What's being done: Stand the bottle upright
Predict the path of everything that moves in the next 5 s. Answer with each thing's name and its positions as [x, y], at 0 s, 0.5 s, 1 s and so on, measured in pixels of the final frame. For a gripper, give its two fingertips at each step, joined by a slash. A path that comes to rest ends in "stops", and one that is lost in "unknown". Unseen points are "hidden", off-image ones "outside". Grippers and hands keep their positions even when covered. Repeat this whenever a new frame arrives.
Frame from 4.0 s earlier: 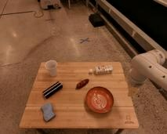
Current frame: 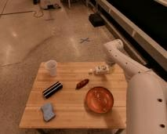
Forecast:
robot's right gripper: [110, 73]/[105, 64] [110, 73]/[105, 63] [109, 73]/[103, 63] [104, 73]/[98, 64] [102, 73]/[96, 65] [100, 73]/[97, 70] [100, 73]/[98, 71] [101, 75]/[96, 68] [101, 75]/[96, 68] [101, 75]/[95, 68] [102, 75]/[95, 67]

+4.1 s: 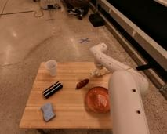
small white-capped bottle: [101, 72] [100, 73] [100, 73] [100, 73] [99, 73] [99, 69] [99, 69] [99, 70] [99, 70] stops
robot's right gripper: [102, 75]/[96, 68] [102, 75]/[95, 68] [102, 75]/[95, 67] [99, 73]/[97, 70] [97, 72]/[96, 72] [96, 69]/[96, 68] [97, 68]/[96, 67] [96, 69]/[96, 68] [97, 68]/[96, 67] [96, 69]/[96, 68] [97, 71]/[96, 70]

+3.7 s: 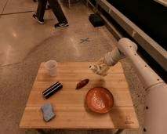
small white-capped bottle: [99, 70] [99, 71] [99, 71] [99, 72] [99, 72] [99, 73] [99, 73] [100, 73] [101, 73] [101, 73] [99, 74]
robot's right gripper: [97, 69]/[96, 68] [96, 69]/[96, 68] [96, 69]/[96, 69] [97, 72]/[97, 71] [98, 72]/[98, 71] [99, 71]/[99, 70] [99, 73]/[98, 69] [100, 73]/[98, 69] [101, 71]/[101, 70] [101, 70]/[101, 70] [100, 71]/[100, 71]

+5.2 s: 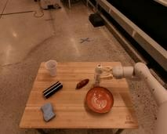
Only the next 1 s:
robot's right gripper: [99, 72]/[99, 71] [98, 75]/[99, 68] [98, 76]/[99, 66]

